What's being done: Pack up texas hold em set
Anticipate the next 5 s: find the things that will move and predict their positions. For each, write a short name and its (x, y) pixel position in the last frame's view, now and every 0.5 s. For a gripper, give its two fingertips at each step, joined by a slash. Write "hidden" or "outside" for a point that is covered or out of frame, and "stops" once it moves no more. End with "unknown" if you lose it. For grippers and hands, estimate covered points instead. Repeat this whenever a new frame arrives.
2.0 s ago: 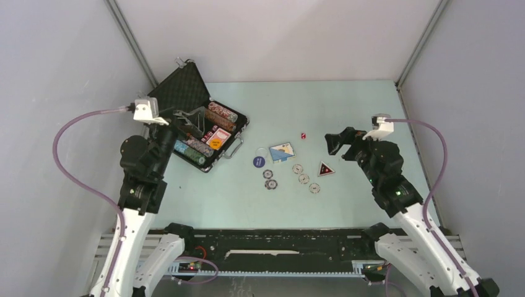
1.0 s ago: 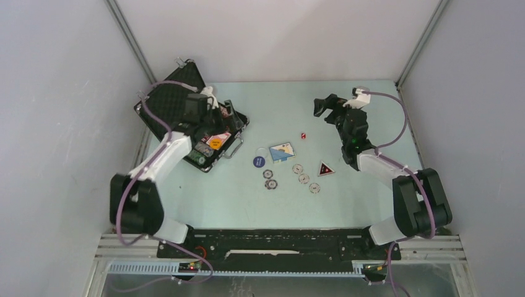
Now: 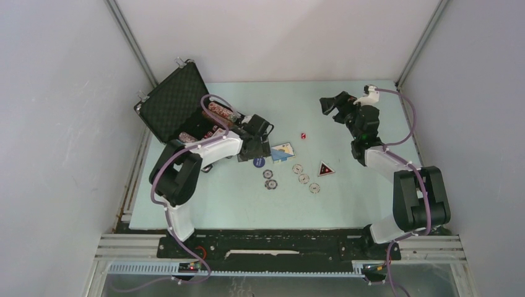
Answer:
blue round button: (258, 162) (258, 162) (257, 161) (255, 161) (248, 156) (231, 142) (215, 128) (219, 132) (221, 134) hidden hidden
robot's left gripper: (248, 159)/(266, 156) (253, 164)/(267, 162) (252, 162)/(265, 161) (253, 162)/(263, 161) (243, 150)/(254, 150) (212, 121)/(222, 120) (210, 128)/(220, 127) (215, 133)/(225, 131) (215, 135)/(226, 133) (214, 135)/(228, 132) (239, 110)/(261, 110)

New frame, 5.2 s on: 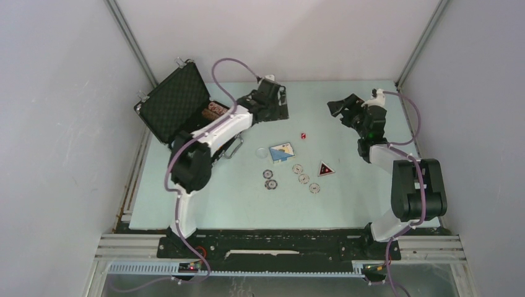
robot's left gripper: (268, 117)/(286, 115) (299, 125)/(309, 123) (300, 130)/(310, 127) (299, 134)/(308, 133) (300, 136)/(306, 135) (303, 135)/(306, 134) (274, 128)/(277, 128) (214, 130)/(217, 130) (209, 129)/(211, 130) stops
robot's right gripper: (330, 103)/(342, 110) (345, 102)/(357, 111) (345, 102)/(357, 112) (346, 101)/(357, 111) (345, 101)/(356, 111) (345, 101)/(356, 110) (344, 101)/(354, 110) (341, 102)/(351, 111) stops

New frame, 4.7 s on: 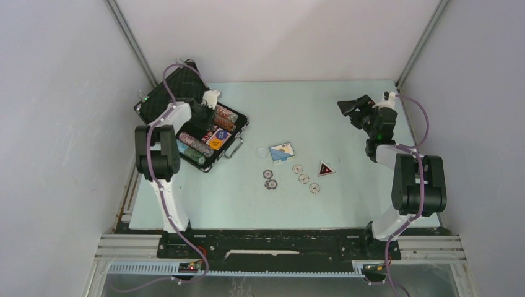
robot's left gripper: (210, 128)/(213, 129) (211, 129)/(213, 130) (211, 129)/(215, 131) (210, 126)/(216, 129) (203, 112)/(221, 114) (237, 110)/(257, 111) (259, 129)/(278, 137) (271, 136)/(286, 150) (277, 143)/(289, 158) (278, 147)/(288, 161) (279, 149)/(287, 161)
robot's right gripper: (339, 102)/(348, 111) (339, 102)/(348, 111) (338, 103)/(348, 111) (338, 103)/(347, 111) (335, 102)/(344, 118) (346, 109)/(353, 127) (348, 118)/(356, 136) (355, 121)/(364, 140) (353, 128)/(367, 140) (347, 133)/(363, 140) (349, 133)/(366, 140)

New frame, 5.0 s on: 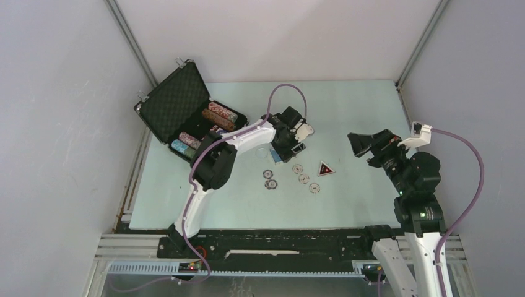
blue card deck: (282, 153) (278, 150) (256, 135) (227, 129) (216, 128) (206, 128) (199, 127) stops
robot's left gripper: (279, 149)/(287, 161) (278, 147)/(286, 159) (253, 126)/(265, 137) (216, 116)/(230, 124) (195, 119)/(209, 125) (193, 119)/(206, 125) (195, 124)/(208, 130) (194, 123)/(208, 130) (193, 121)/(209, 129) (185, 100)/(207, 107) (193, 107)/(219, 110)
robot's right gripper: (350, 133)/(366, 140) (348, 127)/(363, 134) (331, 105)/(346, 113) (314, 107)/(329, 112) (315, 107)/(330, 110) (314, 107)/(329, 110) (313, 108)/(328, 110) stops

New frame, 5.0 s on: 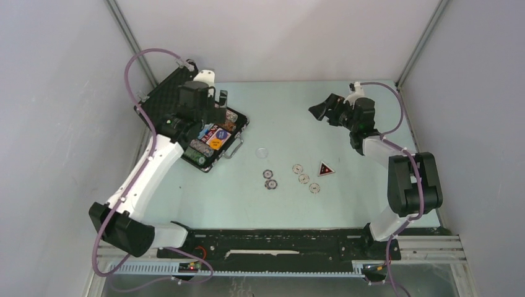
clear round dealer button: (262, 153) (262, 153) (262, 153) (262, 153) (262, 153) (249, 145) (215, 126) (200, 124) stops
robot's left gripper: (194, 108)/(220, 111) (241, 145)/(261, 148) (254, 145)/(271, 147) (257, 150)/(273, 153) (256, 151)/(271, 154) (256, 152)/(267, 154) (223, 123)/(235, 123) (193, 124)/(203, 121) (197, 125)/(206, 122) (197, 121)/(207, 118) (195, 121)/(209, 116)

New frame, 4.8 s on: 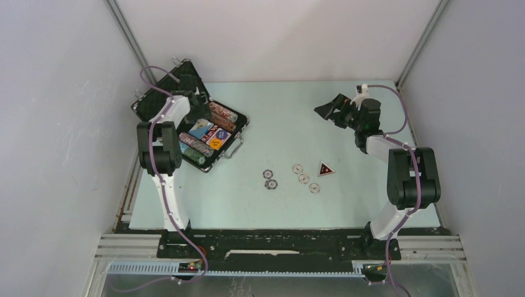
triangular all-in marker: (326, 170) (326, 170) (326, 170) (326, 170) hidden hidden hidden (329, 171) (328, 168) (318, 159) (275, 145)
robot's left gripper: (195, 122)/(208, 117) (209, 108)/(228, 105) (276, 142)/(295, 148) (324, 163)/(335, 182) (319, 161)/(327, 179) (321, 161)/(328, 180) (323, 162)/(328, 180) (324, 164)/(328, 177) (322, 161)/(328, 172) (319, 152)/(326, 162) (271, 144)/(281, 151)
robot's right gripper: (316, 108)/(328, 114) (317, 108)/(329, 114) (344, 106)/(355, 115) (374, 108)/(384, 119) (372, 108)/(381, 120) (363, 108)/(373, 118) (360, 107)/(372, 117) (361, 107)/(372, 117) (362, 108)/(373, 119) (360, 109)/(371, 119) (356, 109)/(366, 119)

